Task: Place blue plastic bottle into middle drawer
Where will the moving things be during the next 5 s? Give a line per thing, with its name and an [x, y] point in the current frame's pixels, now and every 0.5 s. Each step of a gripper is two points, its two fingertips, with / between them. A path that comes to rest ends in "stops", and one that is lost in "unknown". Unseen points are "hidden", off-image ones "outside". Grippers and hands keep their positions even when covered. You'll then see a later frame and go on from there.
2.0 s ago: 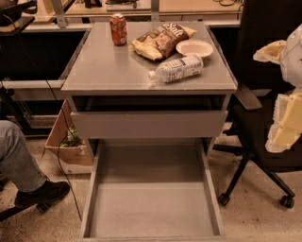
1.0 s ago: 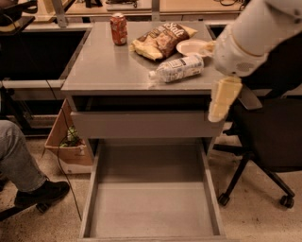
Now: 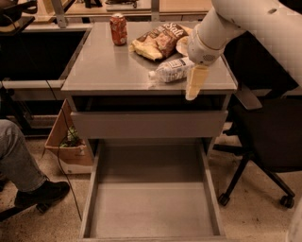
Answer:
clear plastic bottle with white cap: [177, 69] [177, 69] [177, 69] [177, 69] [178, 71] [180, 73] [182, 75] [181, 79] [179, 88] [176, 99] [168, 112]
robot gripper with yellow fingers: [189, 98]/[178, 44] [186, 95]/[173, 43] [182, 92]/[169, 44] [180, 91]/[168, 50] [179, 91]/[169, 57] [179, 91]/[171, 62] [179, 91]/[172, 65] [177, 94]/[171, 68] [176, 104]/[170, 77] [173, 115]/[166, 87] [165, 128]/[159, 99]

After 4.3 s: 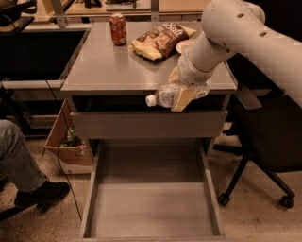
clear plastic bottle with white cap: [178, 95] [171, 107] [164, 120] [155, 134] [145, 149] [135, 164] [127, 173] [123, 183] [121, 190] [123, 193] [124, 195]
robot gripper with yellow fingers: [175, 111]/[169, 82] [168, 124]/[162, 95] [160, 136]/[154, 108] [152, 150]/[146, 122] [143, 165]/[138, 139] [135, 180]/[130, 156] [127, 190]/[124, 166] [123, 197]/[120, 174] [121, 203]/[118, 180] [122, 208]/[119, 185] [122, 209]/[120, 186]

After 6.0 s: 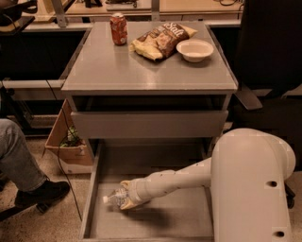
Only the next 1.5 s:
robot gripper with yellow fingers: [122, 208]/[120, 183] [128, 219]/[126, 176] [137, 220]/[137, 169] [144, 218]/[145, 166]

